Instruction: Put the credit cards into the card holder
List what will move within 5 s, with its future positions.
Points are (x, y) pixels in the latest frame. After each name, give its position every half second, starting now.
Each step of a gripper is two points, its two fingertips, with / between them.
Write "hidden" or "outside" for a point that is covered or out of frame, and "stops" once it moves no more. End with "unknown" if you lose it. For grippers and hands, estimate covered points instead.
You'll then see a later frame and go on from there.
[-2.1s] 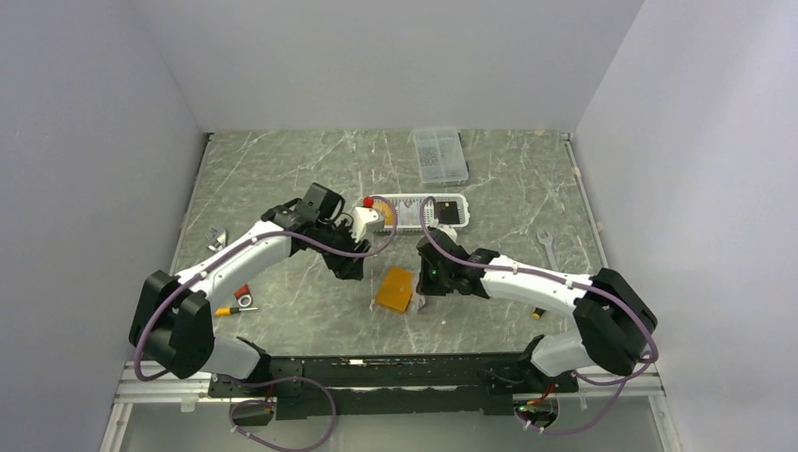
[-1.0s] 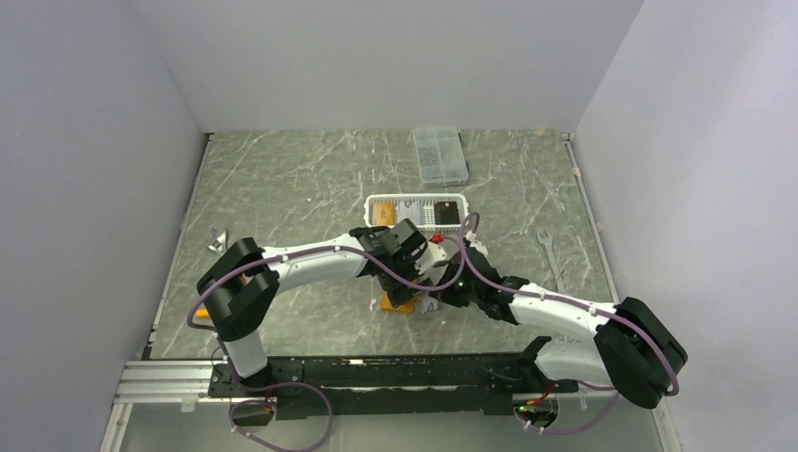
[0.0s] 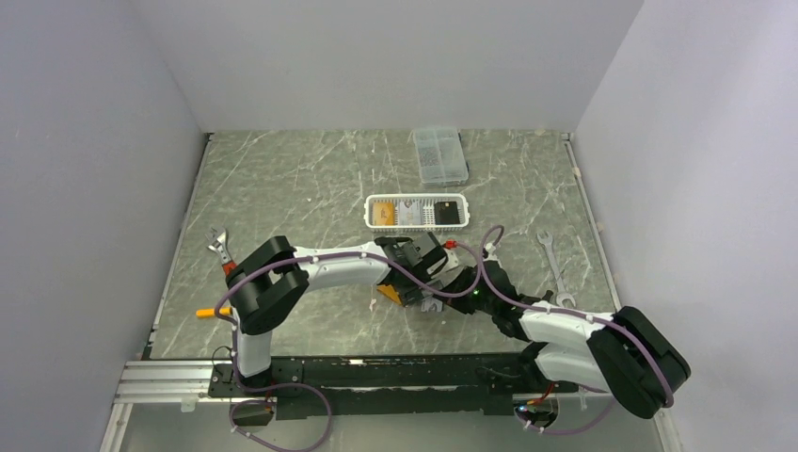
orange card holder with blue sleeves: (397, 287) (398, 285) (395, 279) (393, 287) (393, 293) (389, 293) (390, 292) (390, 297) stops
silver credit card: (431, 296) (431, 295) (431, 295) (434, 295) (435, 284) (428, 280) (424, 271) (419, 281) (416, 299) (415, 309) (416, 316)
robot's left gripper: (395, 269)/(408, 295) (392, 248)/(405, 273) (375, 241)/(384, 254) (372, 269)/(372, 269) (378, 272)/(378, 272) (380, 274)/(380, 274) (385, 265)/(385, 265) (380, 275)/(380, 275) stops
robot's right gripper: (437, 295)/(437, 295) (436, 295)/(436, 295) (436, 295)/(436, 295) (438, 292)/(438, 292) (438, 281)/(438, 281) (421, 281)/(421, 281) (432, 244)/(432, 244) (419, 281)/(419, 281) (414, 296)/(414, 297) (415, 303)/(415, 303) (417, 315)/(417, 314)

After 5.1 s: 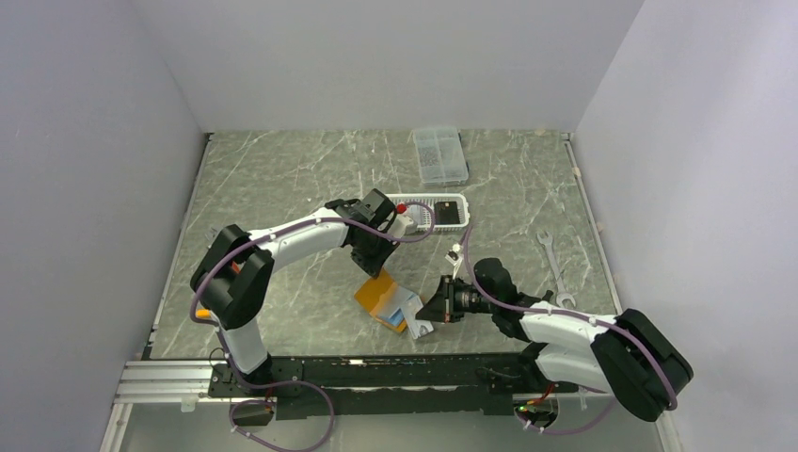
silver credit card: (416, 318) (418, 320) (419, 322) (416, 318) (401, 306) (394, 304) (386, 300) stops
robot's left gripper: (377, 276)/(377, 276) (376, 276)/(376, 276) (376, 277)/(376, 277) (381, 281)/(382, 282) (374, 274)/(378, 275) (374, 279)/(377, 280) (363, 282)/(366, 282) (355, 275)/(358, 275) (354, 287)/(360, 290) (350, 285)/(368, 298) (352, 293)/(356, 296)
robot's right gripper: (416, 315)/(417, 315) (416, 315)/(416, 315) (419, 319)/(419, 319) (414, 313)/(415, 313) (400, 304)/(400, 304) (390, 295)/(390, 295) (384, 300)/(384, 300) stops

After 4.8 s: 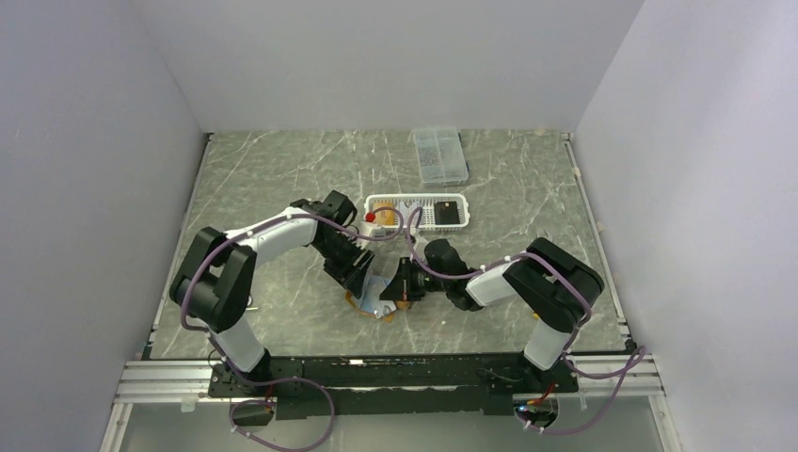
silver credit card: (382, 298) (396, 306) (403, 313) (407, 317) stops
robot's right gripper: (381, 296)/(381, 296) (395, 303)/(395, 303) (403, 310)/(403, 310) (405, 313)/(405, 313) stops

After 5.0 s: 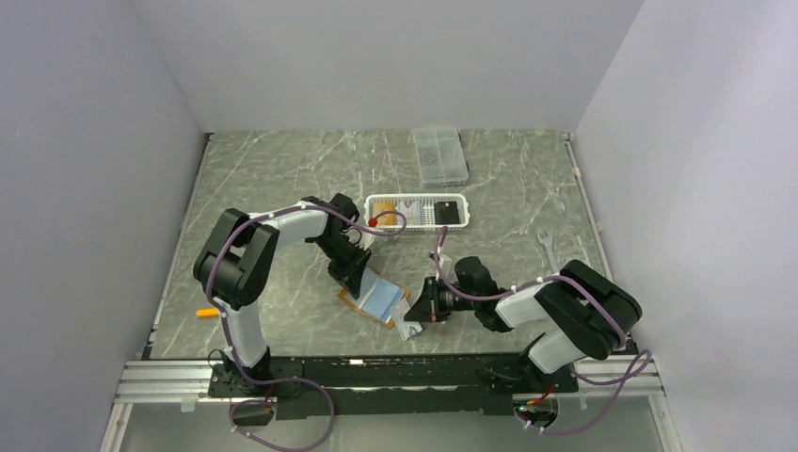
orange card holder with blue sleeves: (374, 297) (374, 297) (374, 297) (374, 297) (371, 298) (368, 299) (364, 300) (362, 300) (393, 276) (398, 285) (397, 287)
silver credit card: (407, 320) (404, 317) (401, 305) (398, 293) (392, 293) (385, 298) (378, 302) (387, 301) (402, 270) (403, 282) (403, 286)
robot's left gripper: (358, 297)/(358, 297) (358, 297)/(358, 297) (358, 297)/(358, 297) (357, 297)/(358, 297) (358, 296)/(361, 297) (349, 285)/(357, 288) (348, 283)/(354, 285) (352, 285)/(352, 285) (378, 265)/(378, 265) (382, 279)/(382, 278) (363, 280)/(382, 280)
robot's right gripper: (405, 317)/(405, 317) (403, 313)/(403, 313) (404, 307)/(404, 307) (395, 286)/(396, 285) (388, 295)/(389, 295) (380, 299)/(380, 299) (375, 302)/(375, 302) (383, 299)/(384, 299) (400, 262)/(400, 262) (402, 278)/(402, 279) (400, 278)/(401, 278)

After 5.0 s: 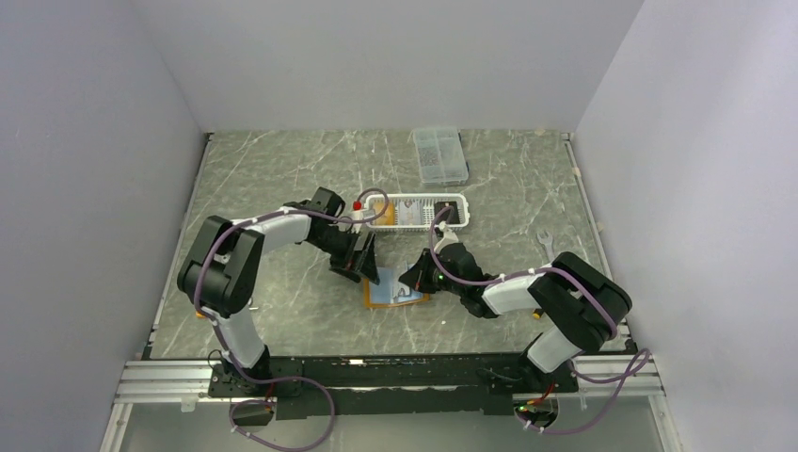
robot's left gripper: (360, 280)/(379, 282) (351, 238)/(366, 258) (323, 200)/(343, 227) (355, 273)/(350, 294) (370, 275)/(361, 293) (374, 280)/(366, 296) (374, 281)/(366, 296) (367, 293)/(365, 297) stops

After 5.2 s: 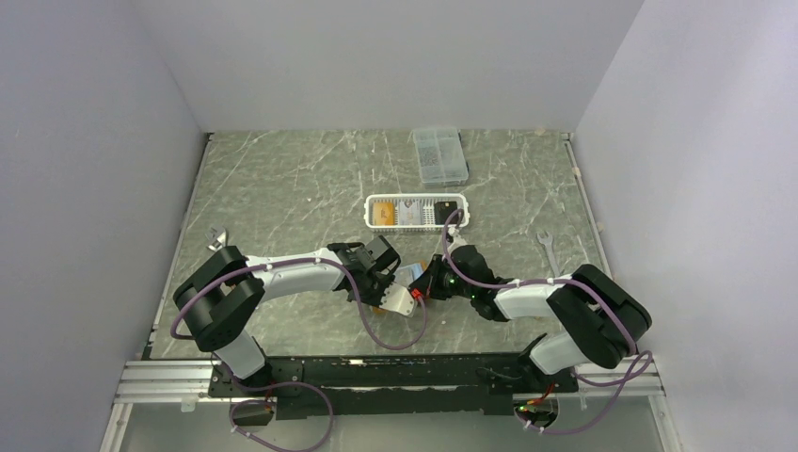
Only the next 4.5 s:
robot's left gripper: (369, 294)/(368, 296) (369, 294)/(368, 296) (369, 294)/(368, 296) (369, 294)/(368, 296) (371, 292)/(371, 295) (372, 292)/(371, 295) (372, 292)/(371, 295) (374, 285)/(370, 299) (372, 262)/(367, 290) (362, 184)/(369, 207)
robot's right gripper: (410, 287)/(410, 287) (408, 287)/(409, 287) (405, 287)/(406, 287) (396, 289)/(399, 289) (400, 285)/(410, 285) (395, 285)/(402, 285) (389, 291)/(396, 291) (401, 285)/(412, 284) (412, 247)/(426, 247) (401, 202)/(416, 202)

